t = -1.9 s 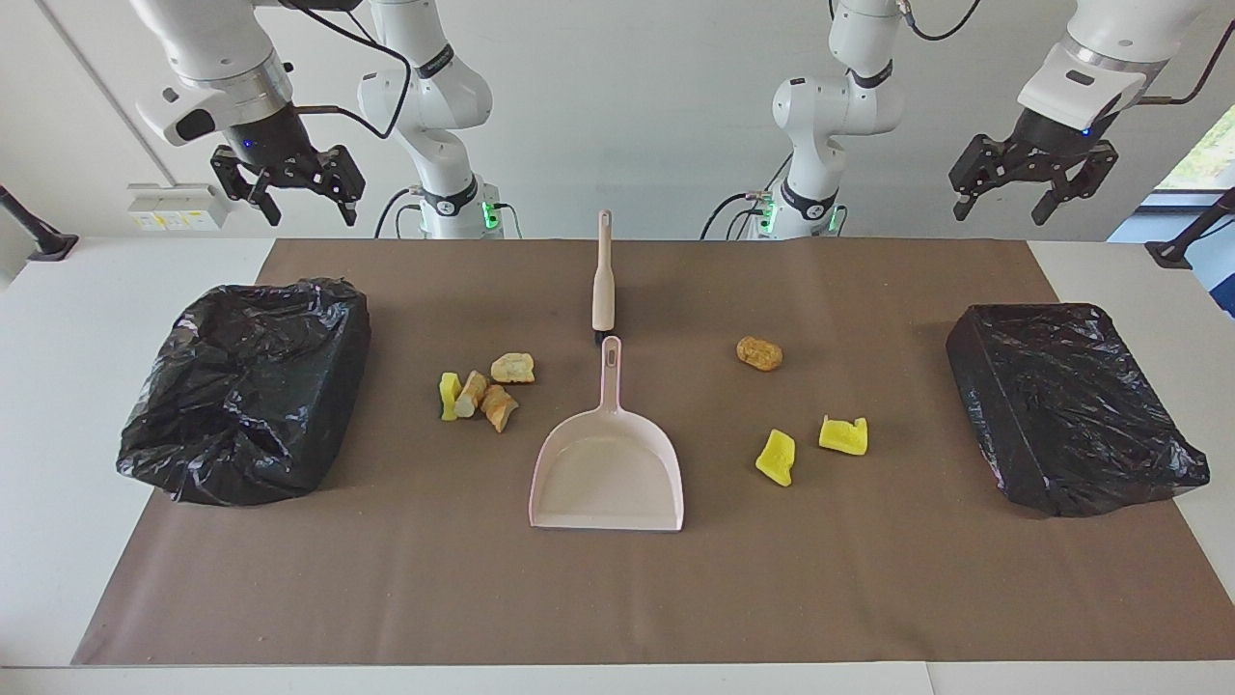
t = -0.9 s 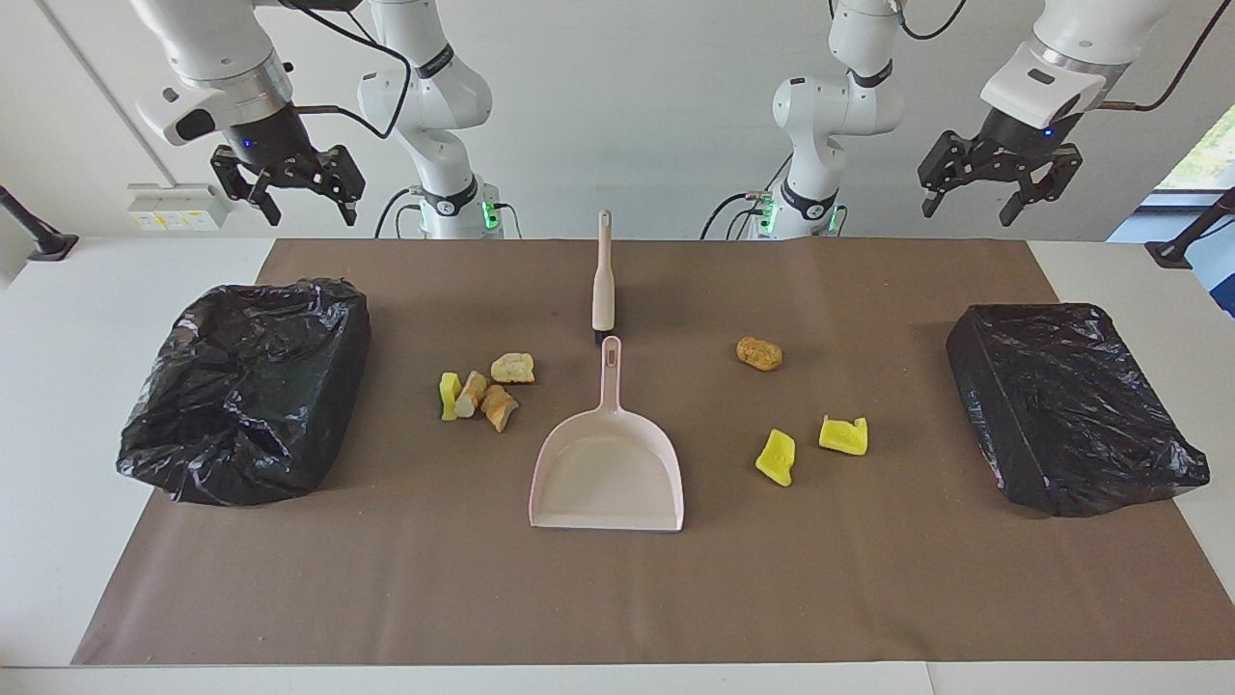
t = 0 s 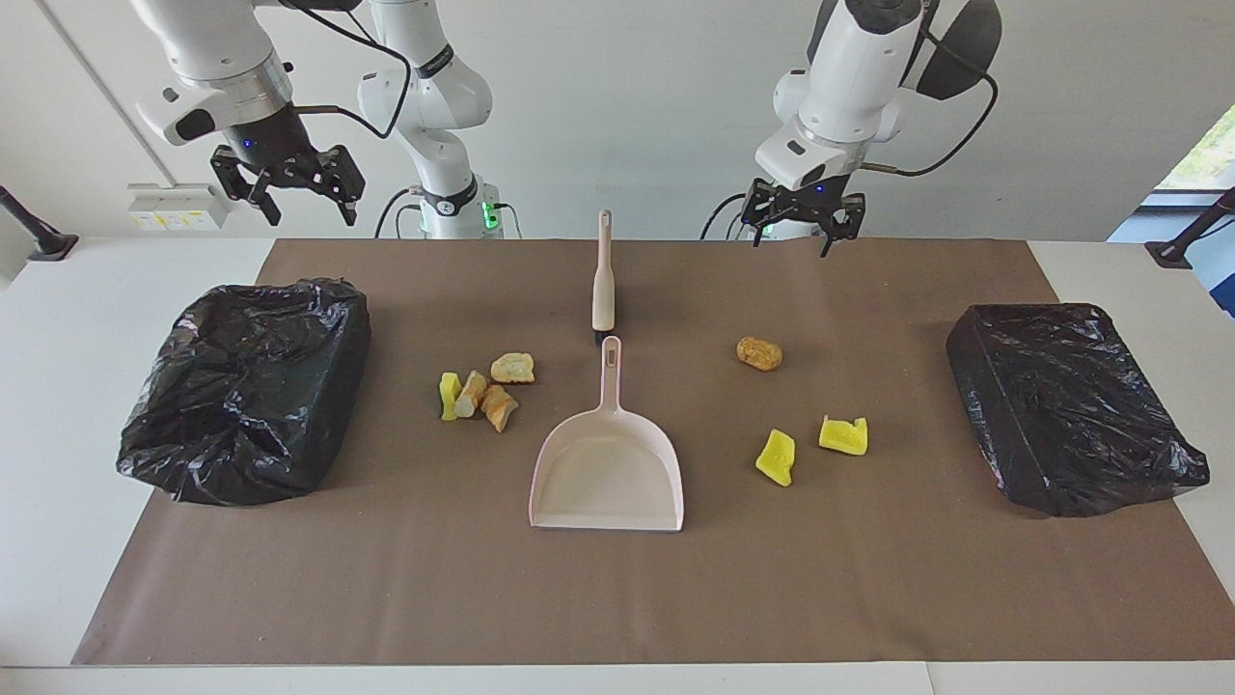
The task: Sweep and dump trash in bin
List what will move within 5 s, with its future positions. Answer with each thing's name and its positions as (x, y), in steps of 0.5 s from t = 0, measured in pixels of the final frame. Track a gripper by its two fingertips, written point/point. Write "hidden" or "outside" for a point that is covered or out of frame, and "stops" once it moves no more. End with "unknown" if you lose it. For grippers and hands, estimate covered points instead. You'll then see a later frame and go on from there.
pink dustpan: (606, 459) (606, 459) (606, 459) (606, 459) (606, 459) (606, 459) (606, 459) (606, 459) (608, 460) (621, 453) (638, 416)
hand brush: (604, 282) (604, 282) (604, 282) (604, 282) (604, 282) (604, 282) hidden hidden (719, 305) (806, 333) (867, 363)
robot's left gripper: (761, 244)/(823, 253) (700, 246)/(756, 254) (634, 248)/(684, 254) (592, 249)/(638, 253) (589, 246)/(633, 250) (584, 257)/(618, 260) (600, 261)/(613, 262) (634, 253)/(647, 252) (700, 270)/(714, 268) (780, 297)/(794, 294) (851, 339)/(864, 335)
robot's right gripper: (280, 221)/(350, 222) (280, 221)/(350, 222) (282, 209)/(351, 209) (337, 266)/(403, 265) (434, 332)/(495, 334) (531, 364)/(589, 368) (587, 364)/(642, 363) (576, 379)/(629, 378) (581, 380)/(622, 377) (589, 381)/(606, 376) (553, 356)/(566, 343)

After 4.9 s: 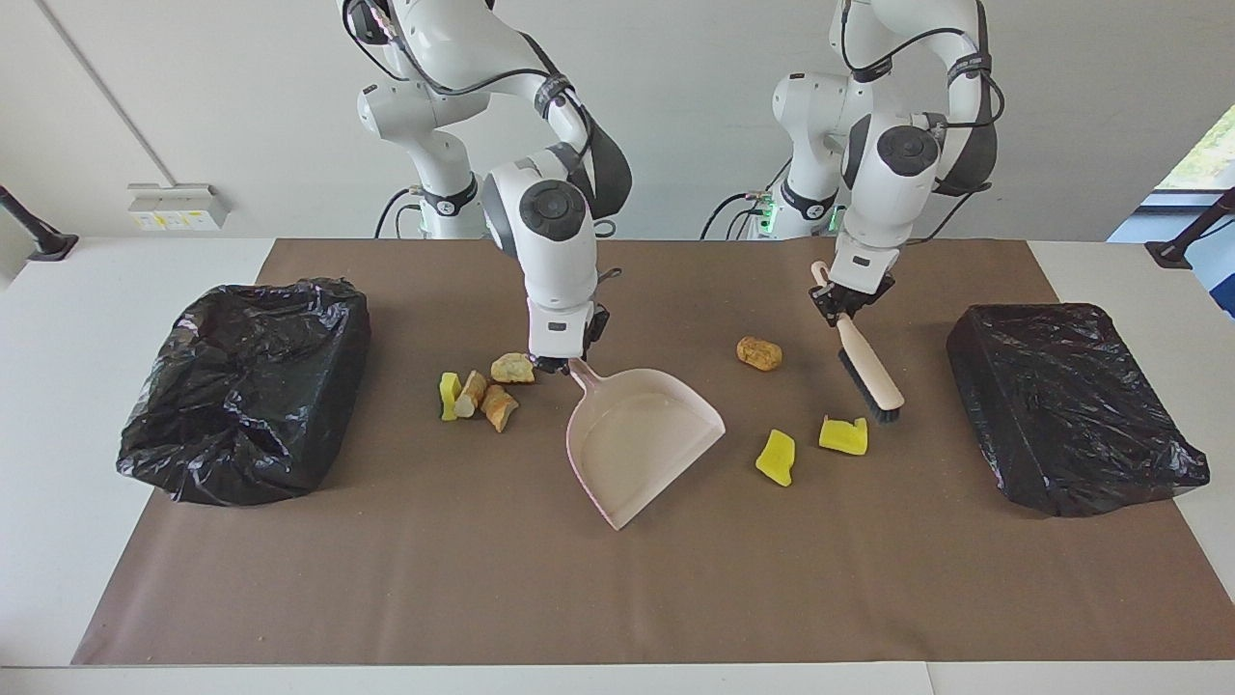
pink dustpan: (637, 434) (642, 369) (655, 356) stops
hand brush: (863, 351) (879, 392) (846, 406) (801, 399) (733, 360) (708, 336) (786, 326) (806, 314) (770, 314) (721, 314) (711, 330)
notched yellow sponge: (843, 436) (843, 436) (814, 432) (762, 411) (692, 372) (662, 353) (664, 355) (664, 355) (664, 355) (658, 354) (653, 353)
yellow sponge: (776, 458) (776, 458) (774, 458) (765, 453) (716, 444) stops
brown oval bread roll: (758, 353) (758, 353) (758, 353) (759, 353) (760, 351) (758, 349) (757, 348) (758, 347) (742, 347) (710, 351) (693, 355)
robot's left gripper: (835, 326)/(848, 322) (860, 363)/(873, 360) (841, 370)/(856, 371) (809, 361)/(823, 366) (750, 326)/(761, 333) (730, 298)/(741, 305) (795, 280)/(808, 285) (809, 272)/(822, 273) (761, 278)/(773, 278) (710, 278)/(723, 280) (695, 288)/(708, 290)
robot's right gripper: (564, 369)/(578, 358) (556, 333)/(563, 320) (581, 330)/(587, 317) stops

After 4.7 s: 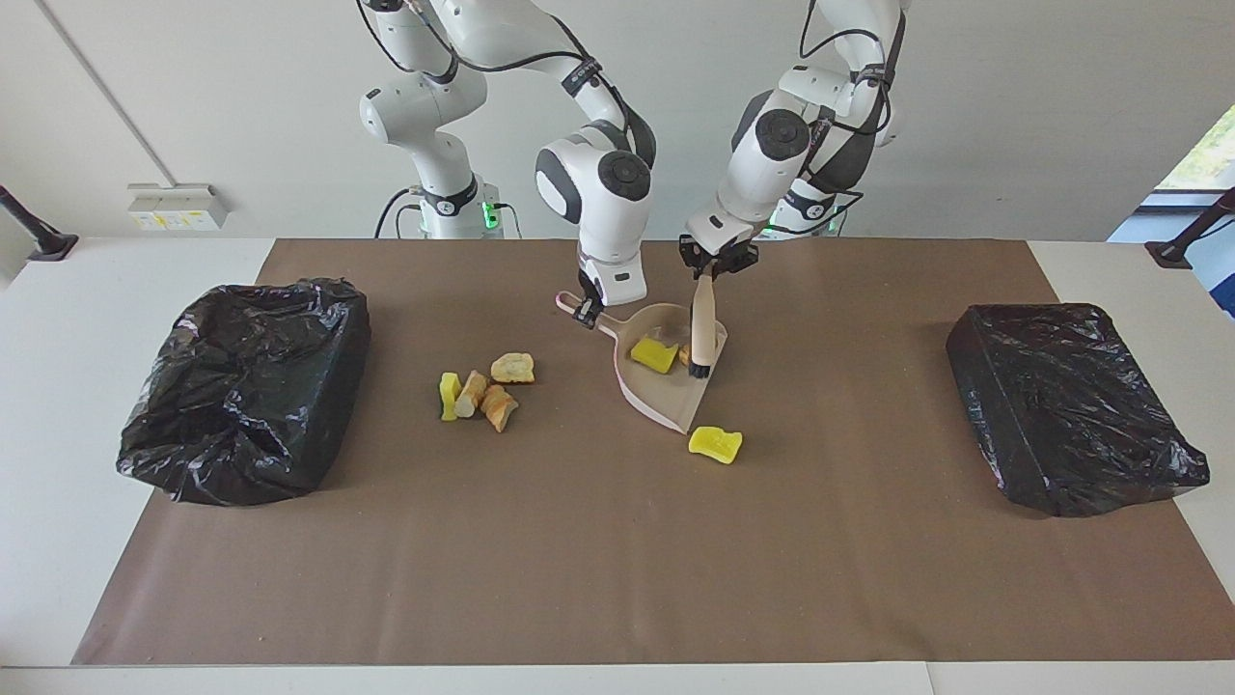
pink dustpan: (662, 359) (662, 359) (659, 356) (658, 355) (658, 355) (658, 355) (658, 355) (657, 355) (645, 358) (609, 369) (486, 382)
hand brush: (702, 313) (721, 346) (768, 402) (780, 427) (758, 404) (721, 363) (715, 356) (737, 368) (763, 384) (774, 389) (701, 327)
notched yellow sponge: (654, 353) (652, 353) (650, 349) (648, 347) (648, 347) (645, 345) (641, 345) (639, 346) (627, 348) (590, 361) (474, 376)
yellow sponge: (716, 444) (716, 444) (716, 444) (716, 444) (709, 422) (679, 374) (674, 381) (682, 394) (676, 400) (642, 411) (497, 423)
brown oval bread roll: (695, 353) (693, 355) (694, 357) (695, 357) (694, 357) (692, 341) (690, 333) (688, 334) (676, 334) (646, 342) (532, 344)
robot's left gripper: (697, 277)/(710, 279) (710, 306)/(723, 307) (772, 361)/(787, 364) (796, 392)/(810, 399) (788, 383)/(799, 393) (756, 329)/(765, 339) (725, 314)/(737, 320) (749, 328)/(764, 332) (760, 342)/(775, 345) (759, 348)/(773, 348) (683, 291)/(696, 290)
robot's right gripper: (589, 326)/(596, 314) (588, 326)/(596, 314) (586, 317)/(595, 306) (588, 313)/(597, 302) (588, 313)/(597, 302) (588, 313)/(597, 302) (588, 313)/(597, 302) (587, 313)/(596, 302) (571, 317)/(580, 305) (526, 328)/(537, 315) (402, 345)/(416, 330)

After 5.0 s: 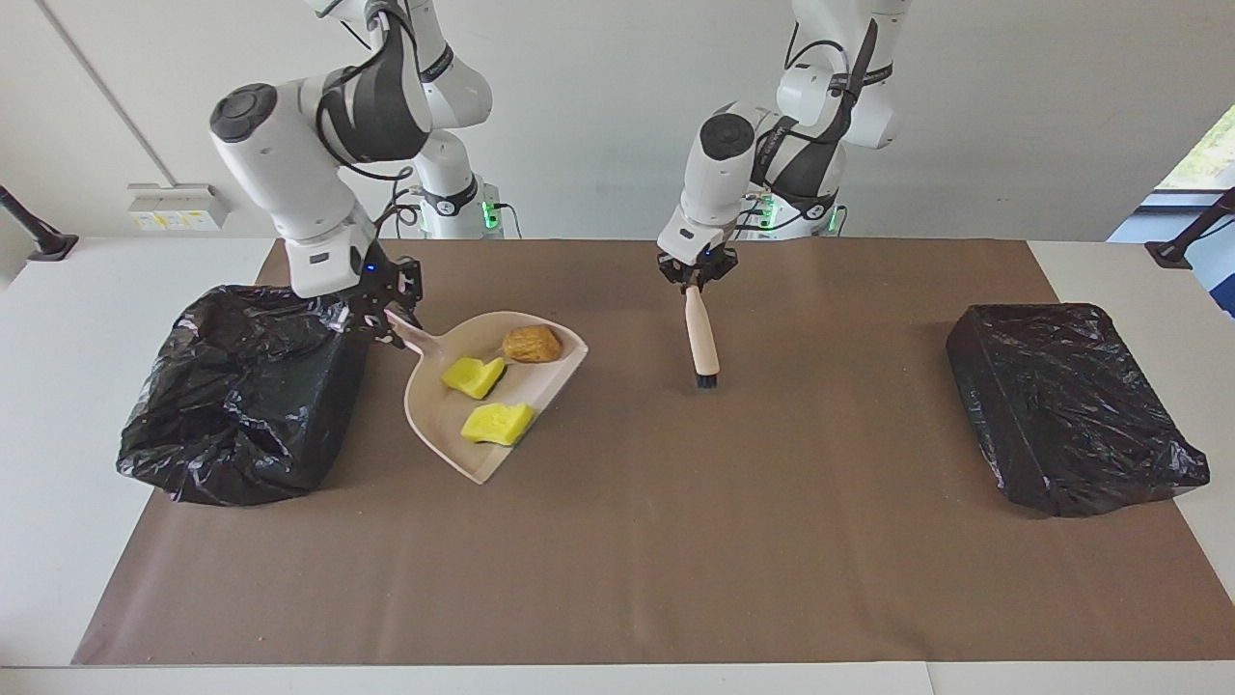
pink dustpan: (484, 382) (306, 352) (253, 342) (214, 336) (203, 335) (203, 332) (203, 321) (212, 301) (274, 283) (378, 294) (500, 343)
hand brush: (700, 326) (659, 283) (654, 279) (646, 272) stops
notched yellow sponge: (473, 376) (297, 349) (248, 343) (220, 342) (216, 343) (227, 338) (257, 336) (287, 344) (281, 353) (267, 359) (266, 361)
yellow sponge: (496, 423) (290, 389) (257, 379) (241, 375) (237, 376) (243, 373) (264, 377) (287, 381) (282, 386) (272, 391) (272, 392)
brown oval bread roll: (531, 344) (344, 318) (296, 309) (264, 305) (293, 311) (311, 315) (316, 317) (316, 317) hidden hidden (316, 317)
robot's left gripper: (682, 291)/(695, 290) (643, 251)/(656, 251) (640, 247)/(652, 246) (633, 252)/(667, 250) (665, 271)/(717, 278) (790, 269)/(855, 280) (905, 230)/(978, 241) (923, 237)/(996, 248) (929, 234)/(1003, 244) (956, 237)/(1030, 244) (961, 237)/(1035, 244)
robot's right gripper: (400, 345)/(415, 330) (213, 316)/(229, 302) (118, 303)/(129, 288) (104, 317)/(111, 299) (89, 313)/(93, 295) (116, 300)/(120, 281) (103, 278)/(108, 259) (137, 262)/(141, 243) (152, 214)/(160, 199) (296, 226)/(309, 214) (429, 269)/(445, 261)

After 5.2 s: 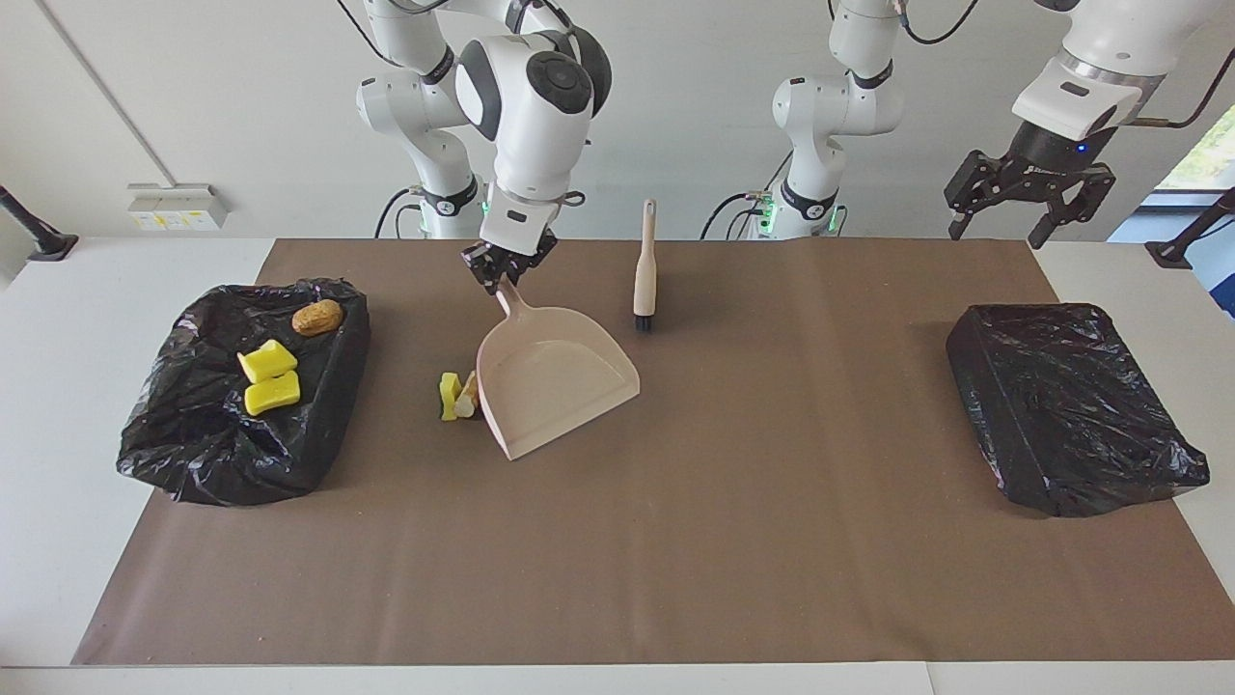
pink dustpan: (550, 373) (612, 451) (635, 499) stops
hand brush: (646, 270) (646, 270) hidden hidden (646, 270) (646, 270) (646, 270) (646, 270) (643, 271) (618, 279) (541, 308)
robot's left gripper: (958, 236)/(1033, 244) (957, 236)/(1032, 244) (955, 236)/(1030, 243) (949, 234)/(1023, 242) (929, 242)/(1005, 253) (808, 320)/(878, 340) (692, 372)/(753, 389) (653, 394)/(711, 410) (623, 405)/(677, 419) (617, 413)/(669, 426) (636, 424)/(655, 428)
robot's right gripper: (491, 290)/(508, 285) (592, 363)/(610, 363) (631, 411)/(649, 412) (610, 391)/(661, 395) (605, 300)/(661, 304) (631, 249)/(679, 251) (627, 236)/(670, 238) (628, 233)/(668, 235) (640, 240)/(652, 239) (615, 236)/(627, 236) (536, 265)/(549, 264)

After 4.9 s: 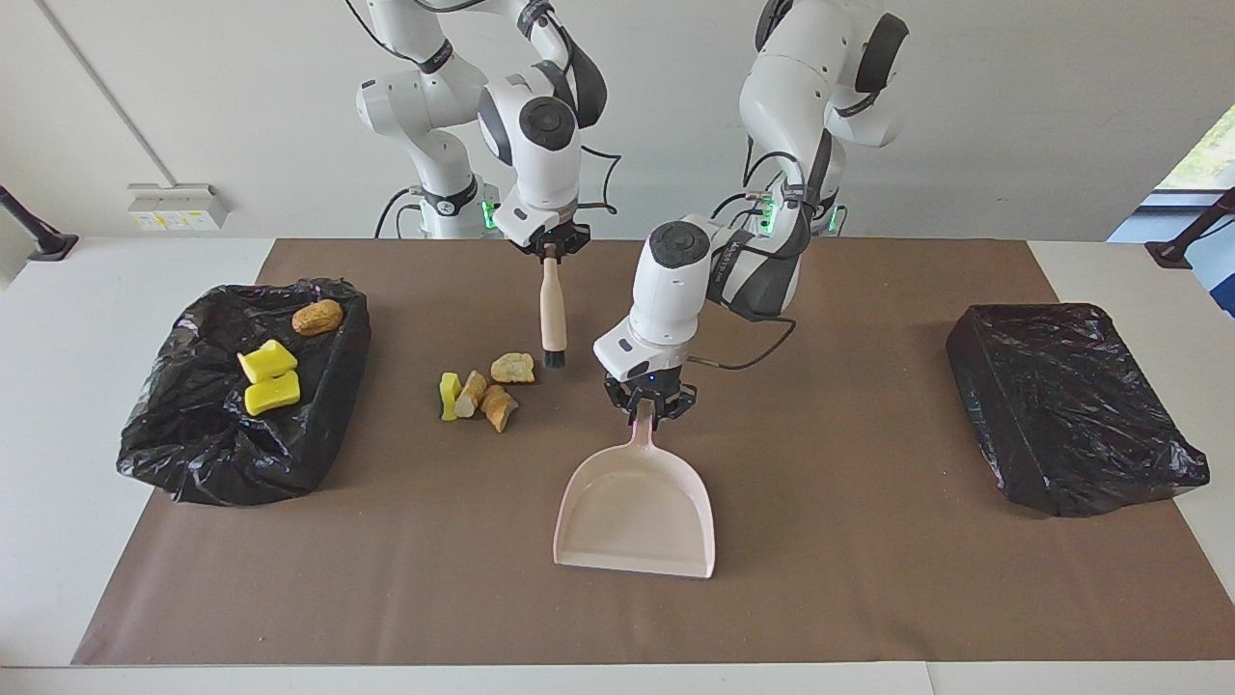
pink dustpan: (635, 504) (645, 502) (670, 457) (657, 415) (647, 391) (648, 386) (648, 384) (648, 384) (648, 384) (657, 388) (702, 394)
hand brush: (552, 303) (480, 332) (428, 342) (418, 358) (484, 356) (562, 341) (562, 335) (545, 377) (591, 367) (566, 320) (553, 302)
yellow and green sponge: (450, 396) (450, 396) (450, 396) (457, 395) (503, 388) (589, 376) (656, 385) (666, 390) (664, 383) (672, 385) (719, 389)
small pastry piece: (471, 394) (471, 394) (471, 394) (476, 393) (511, 384) (577, 359) (612, 345) (614, 344) (620, 342) (628, 346) (670, 349)
croissant piece: (498, 407) (498, 407) (498, 407) (502, 407) (530, 408) (582, 414) (602, 417) (602, 417) (633, 402) (648, 402) (691, 408)
pale bread chunk: (511, 369) (511, 369) (511, 369) (516, 367) (546, 366) (611, 392) (645, 411) (648, 413) (657, 415) (668, 421) (714, 427)
robot's left gripper: (631, 422)/(655, 427) (659, 424)/(677, 430) (733, 393)/(746, 407) (716, 372)/(723, 387) (713, 359)/(718, 373) (714, 357)/(719, 371) (714, 357)/(719, 371) (715, 358)/(719, 372) (716, 358)/(721, 372) (722, 360)/(727, 375) (765, 369)/(772, 384)
robot's right gripper: (547, 259)/(561, 259) (469, 288)/(484, 288) (402, 288)/(417, 289) (412, 308)/(426, 308) (479, 305)/(492, 305) (565, 285)/(577, 283) (559, 274)/(573, 271) (502, 333)/(516, 330) (576, 318)/(589, 313) (548, 262)/(562, 261) (549, 247)/(563, 248)

